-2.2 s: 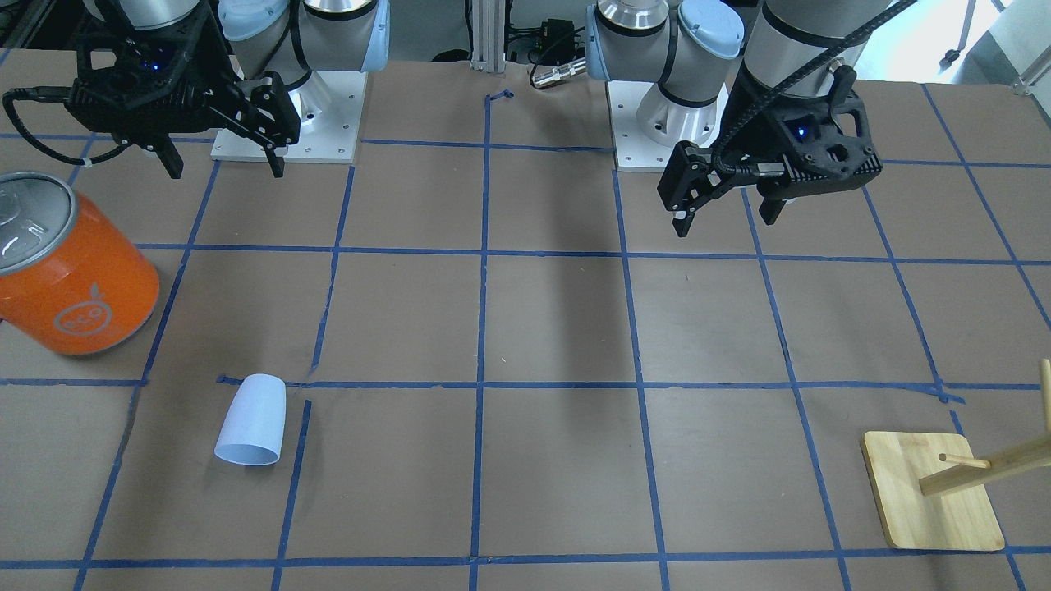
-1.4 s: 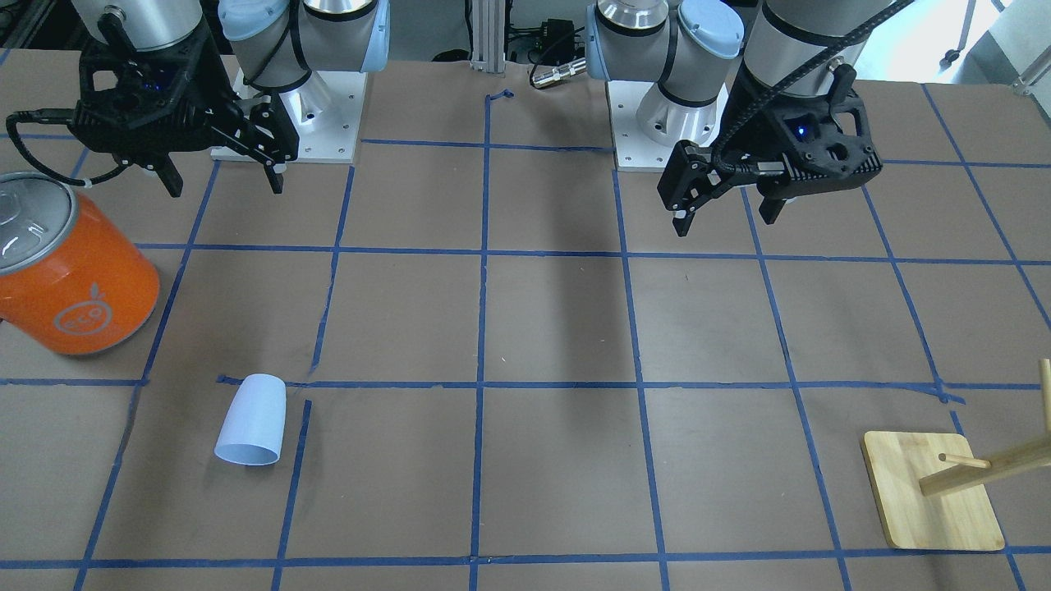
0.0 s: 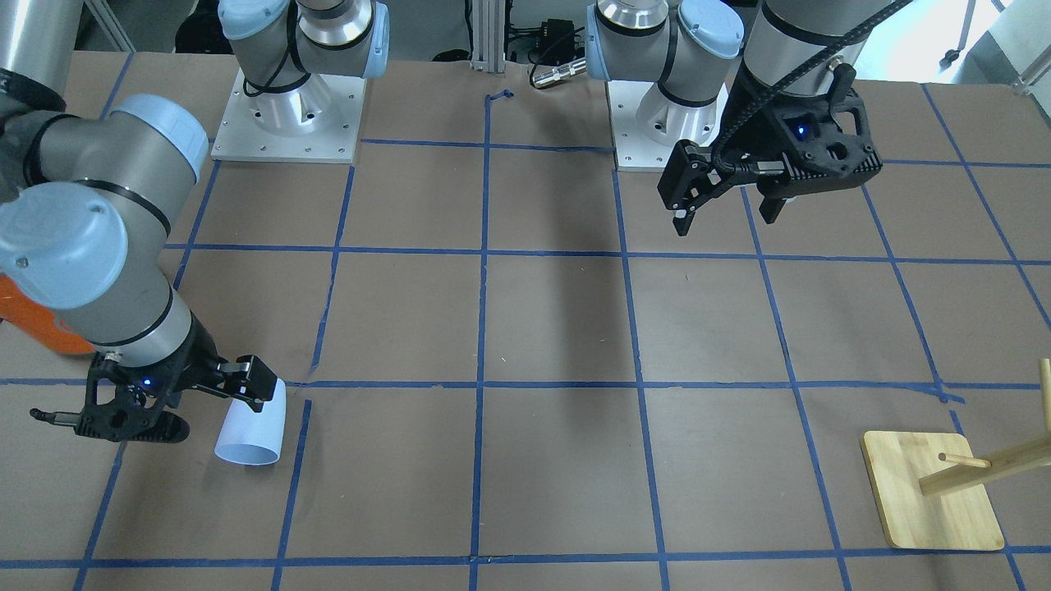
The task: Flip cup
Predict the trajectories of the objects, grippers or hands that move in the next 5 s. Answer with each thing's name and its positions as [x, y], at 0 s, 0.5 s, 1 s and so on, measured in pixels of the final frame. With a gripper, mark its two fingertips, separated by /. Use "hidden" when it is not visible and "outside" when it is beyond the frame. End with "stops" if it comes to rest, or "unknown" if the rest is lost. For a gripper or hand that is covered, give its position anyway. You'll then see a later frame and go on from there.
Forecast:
light blue cup: [251, 420] [253, 420] [254, 420] [256, 420] [255, 420] [253, 420] [251, 420] [257, 418] [270, 413] [283, 409] [336, 398]
robot's right gripper: [258, 403]/[181, 400] [269, 437]/[202, 427] [288, 437]/[223, 433] [292, 433]/[226, 436] [288, 439]/[222, 445] [275, 442]/[211, 445] [275, 444]/[215, 442] [275, 447]/[221, 440] [271, 447]/[233, 442] [275, 441]/[252, 439] [349, 419]/[328, 422]

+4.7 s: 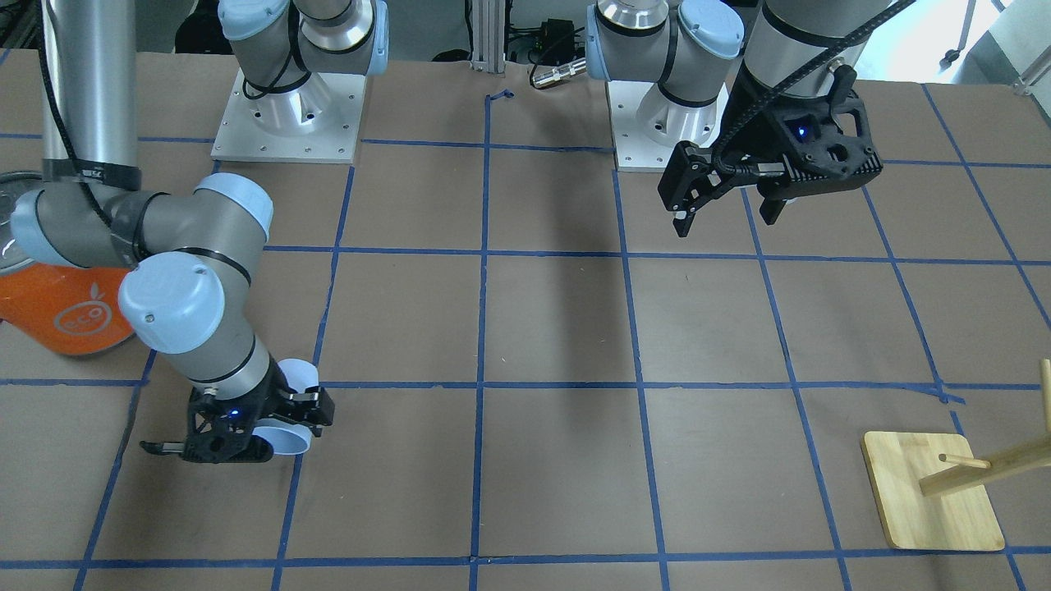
light blue cup: [289, 407] [378, 389] [442, 375] [460, 368] [477, 361] [494, 363] [505, 369] [508, 373] [510, 377] [515, 377] [520, 376]
robot's right gripper: [302, 433]/[281, 433] [391, 403]/[371, 410] [459, 378]/[444, 391] [483, 365]/[473, 379] [505, 355]/[503, 371] [518, 360]/[518, 376] [531, 369]/[532, 385] [533, 374]/[534, 390] [533, 373]/[534, 389] [533, 369]/[534, 393] [537, 354]/[540, 400]

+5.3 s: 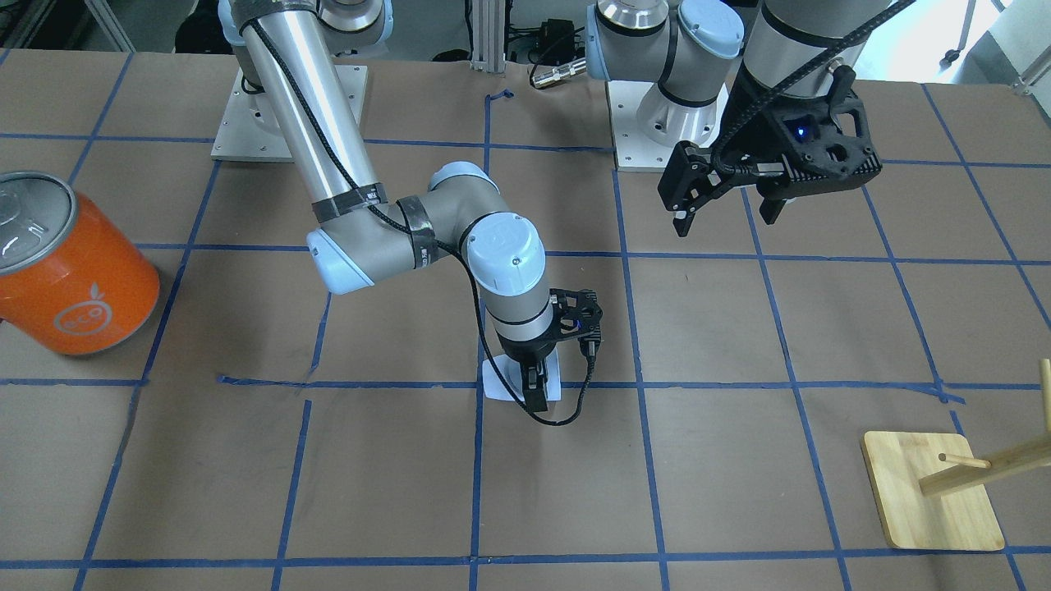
light blue cup: [522, 376] [522, 376] [522, 376] [522, 376] [522, 376] [522, 376] [522, 376] [527, 379] [532, 383] [576, 411] [682, 465]
robot's left gripper: [761, 220]/[682, 232] [760, 220]/[682, 232] [761, 220]/[682, 232] [757, 235]/[680, 242] [709, 284]/[641, 279] [644, 332]/[592, 322] [593, 374]/[550, 364] [557, 380]/[523, 370] [533, 375]/[524, 372] [553, 405]/[550, 405] [673, 465]/[670, 465]
robot's right gripper: [539, 349]/[542, 401] [539, 348]/[541, 400] [522, 333]/[521, 388] [449, 316]/[431, 377] [379, 260]/[336, 322] [345, 203]/[272, 250] [285, 187]/[193, 208] [262, 181]/[169, 188] [252, 183]/[158, 187] stops

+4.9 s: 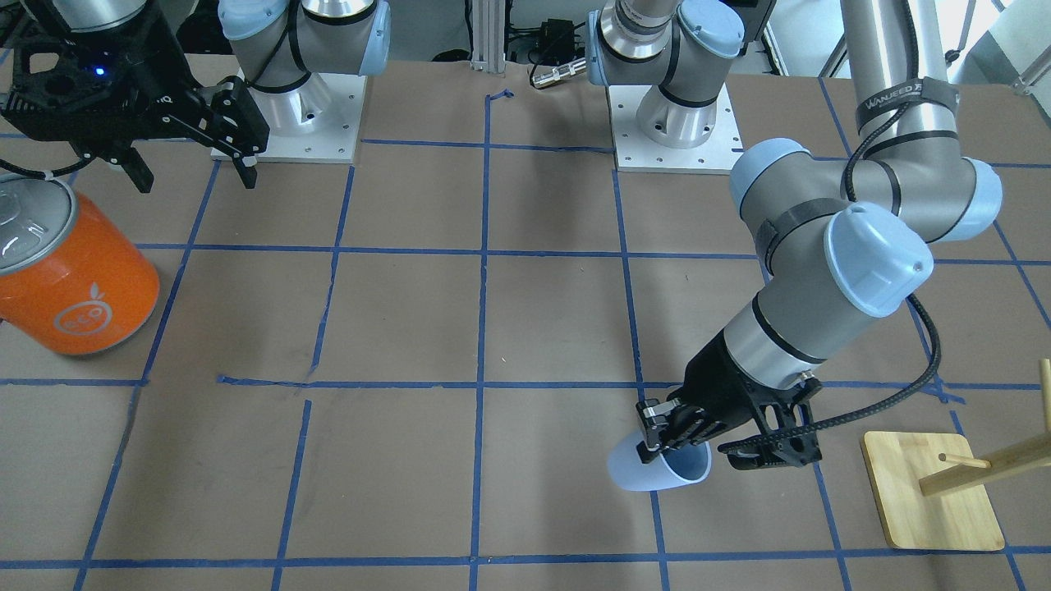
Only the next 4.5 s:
light blue cup: [659, 463] [750, 472] [761, 475] [762, 476] [761, 474] [760, 471] stops
robot's left gripper: [641, 454]/[637, 454] [732, 469]/[728, 468] [742, 478]/[739, 478] [747, 476]/[743, 475] [745, 473]/[742, 472] [740, 473]/[736, 472] [764, 471]/[723, 465] [791, 403]/[712, 391] [794, 273]/[709, 261] [754, 233]/[668, 230]

